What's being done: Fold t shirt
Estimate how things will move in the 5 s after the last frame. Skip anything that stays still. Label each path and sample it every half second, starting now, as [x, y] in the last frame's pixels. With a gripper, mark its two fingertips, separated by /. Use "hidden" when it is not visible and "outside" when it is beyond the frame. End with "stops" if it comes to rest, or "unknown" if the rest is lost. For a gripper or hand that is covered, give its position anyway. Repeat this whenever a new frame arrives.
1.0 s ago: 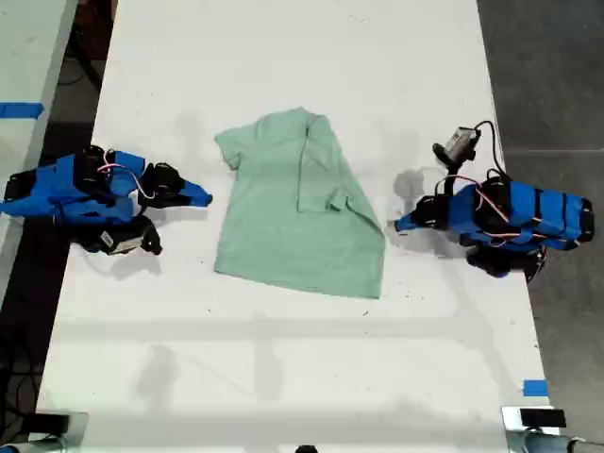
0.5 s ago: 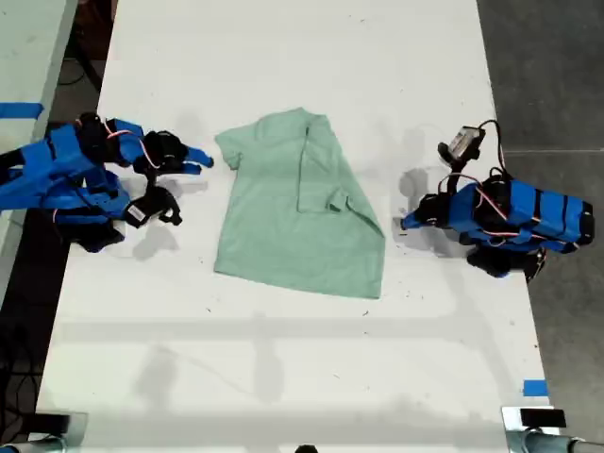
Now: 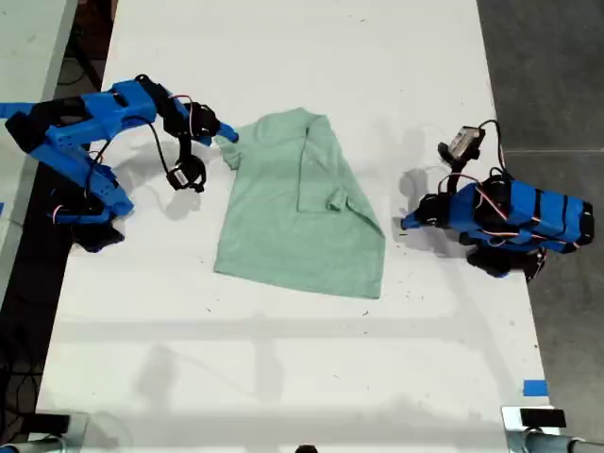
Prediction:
robot's left gripper: [223, 135]/[239, 133] [231, 140]/[233, 140] [285, 156]/[286, 156] [308, 162]/[311, 162] [221, 112]/[221, 112] [217, 183]/[217, 183] [217, 187]/[217, 186] [217, 187]/[217, 186] [217, 187]/[217, 186] [217, 187]/[217, 186] [214, 182]/[214, 182]

